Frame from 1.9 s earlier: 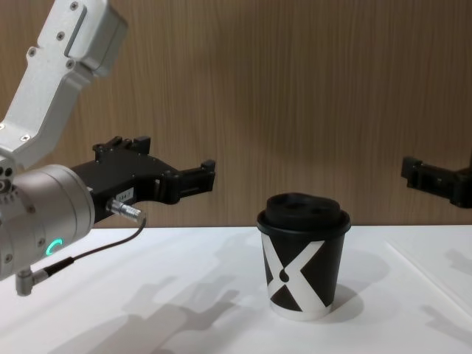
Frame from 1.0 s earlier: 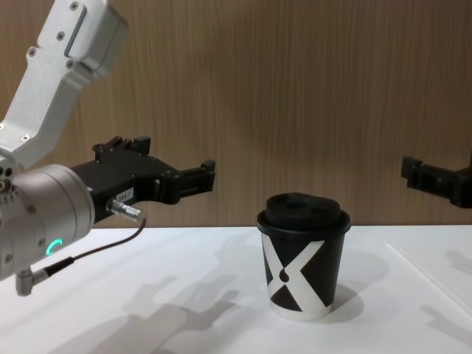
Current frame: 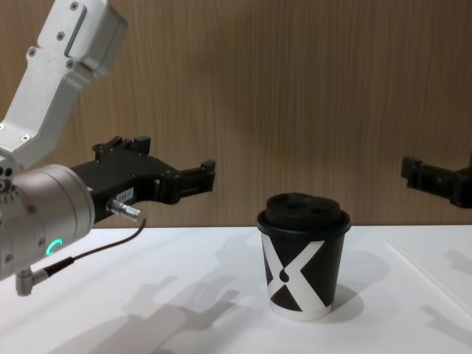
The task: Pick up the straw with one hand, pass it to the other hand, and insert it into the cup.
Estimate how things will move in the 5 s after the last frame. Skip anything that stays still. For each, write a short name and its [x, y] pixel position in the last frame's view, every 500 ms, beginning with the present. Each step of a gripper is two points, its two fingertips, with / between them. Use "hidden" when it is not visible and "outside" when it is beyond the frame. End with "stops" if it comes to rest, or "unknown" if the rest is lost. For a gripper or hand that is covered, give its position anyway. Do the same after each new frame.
right gripper: [408, 167]/[471, 156] [409, 168]/[471, 158] [426, 192]/[471, 182] [431, 230]/[471, 220] [426, 255]/[471, 245] [428, 274]/[471, 263] [431, 290]/[471, 278] [429, 298]/[471, 286] [427, 300]/[471, 288] [428, 303]/[471, 291] [428, 307]/[471, 294]

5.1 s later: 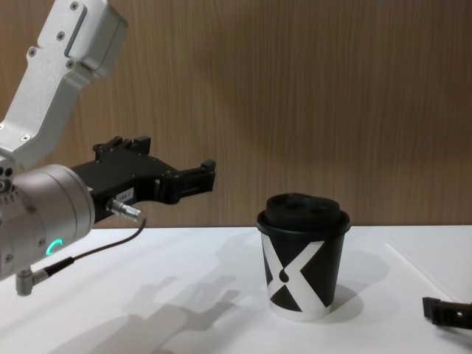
white straw: [432, 279] [431, 278] [420, 280] [413, 267] [414, 243] [410, 201] [400, 133] [404, 52] hidden hidden hidden
right gripper: [428, 308]/[471, 295] [442, 306]/[471, 299] [453, 306]/[466, 302] [458, 294]/[464, 291] [460, 273]/[465, 271] [457, 236]/[463, 233] [448, 175]/[454, 171] [440, 86]/[447, 80] [448, 20]/[455, 17] outside outside

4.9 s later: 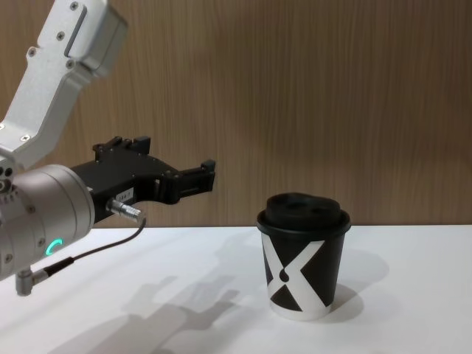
left gripper: [145, 144]/[209, 168] [150, 139]/[215, 164] [164, 108]/[227, 121] [182, 67]/[243, 70] [203, 0]/[265, 0] outside outside outside outside outside outside

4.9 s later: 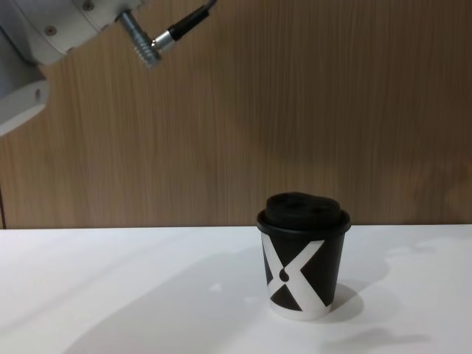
white straw: hidden hidden hidden hidden hidden hidden hidden [363, 8] [308, 27] [268, 50] [274, 65]
left gripper: outside outside outside outside outside outside outside outside outside [267, 57]/[274, 59] [273, 80]/[279, 82]

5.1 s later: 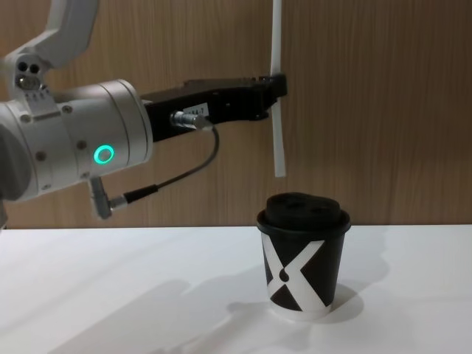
white straw: [276, 66] [292, 72] [314, 82] [325, 91] [327, 95] [330, 97] [330, 98] [330, 100] [330, 100] [332, 104] [331, 111]
left gripper: [274, 83]/[280, 86] [291, 91]/[296, 94] [311, 105]/[317, 107] [322, 115]/[328, 117] [323, 120]/[329, 122] [327, 122]/[333, 124] [327, 124]/[333, 126] [327, 125]/[333, 128] [327, 126]/[333, 128] [328, 130]/[334, 132] [328, 137]/[334, 139]

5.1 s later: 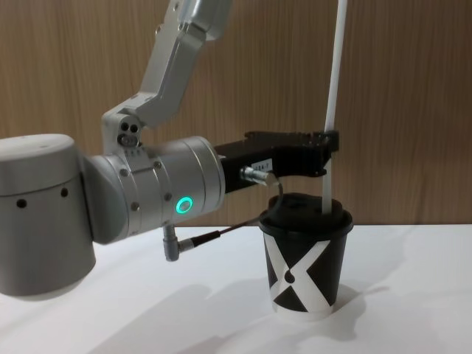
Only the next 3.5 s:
white straw: [331, 112] [330, 168] [333, 199] stops
left gripper: [327, 139]/[333, 141] [322, 148]/[339, 150] [312, 145]/[357, 154] [293, 132]/[353, 142] [277, 114]/[343, 125] [262, 98]/[330, 110] [247, 87]/[316, 98] [235, 81]/[306, 93]

